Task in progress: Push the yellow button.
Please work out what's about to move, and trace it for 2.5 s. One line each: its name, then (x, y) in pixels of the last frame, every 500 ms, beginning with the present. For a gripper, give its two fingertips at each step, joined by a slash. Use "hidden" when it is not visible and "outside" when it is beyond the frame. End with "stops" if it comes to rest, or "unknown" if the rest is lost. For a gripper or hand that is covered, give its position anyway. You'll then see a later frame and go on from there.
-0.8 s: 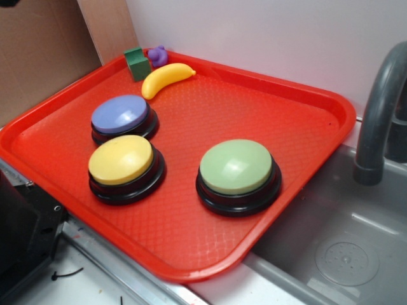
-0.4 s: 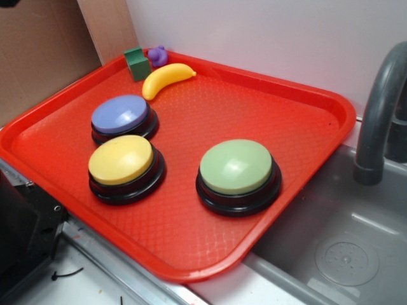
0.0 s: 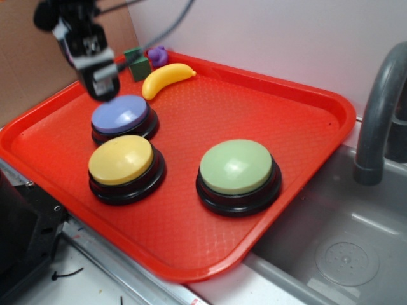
robot's right gripper: (91, 67)/(112, 89) (120, 140)/(135, 171) (113, 145)/(128, 177) (95, 89)/(114, 121) (75, 74)/(95, 101) (65, 61)/(87, 86)

